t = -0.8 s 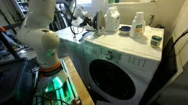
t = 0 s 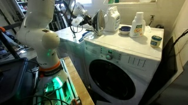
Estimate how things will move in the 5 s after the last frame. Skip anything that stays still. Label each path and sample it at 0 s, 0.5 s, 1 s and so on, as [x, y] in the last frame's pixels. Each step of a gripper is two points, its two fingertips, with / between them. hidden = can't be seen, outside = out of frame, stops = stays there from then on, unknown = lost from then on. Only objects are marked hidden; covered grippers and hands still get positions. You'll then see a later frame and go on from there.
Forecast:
gripper: [95, 27]/[98, 25] [93, 28]/[97, 26] [92, 28]/[96, 26] [91, 27]/[95, 25] [92, 27]/[95, 25] [91, 25]/[95, 23] [91, 26]/[95, 24] [91, 26]/[95, 24] [91, 28]/[94, 27] [89, 27]/[93, 25] [87, 23]/[90, 22]

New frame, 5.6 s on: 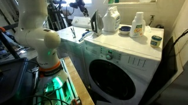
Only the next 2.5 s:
gripper: [86, 15]/[88, 16] [86, 14]/[88, 15] [86, 14]/[87, 15] [84, 10]/[84, 11] [81, 7]/[79, 8] [77, 5]/[76, 8]

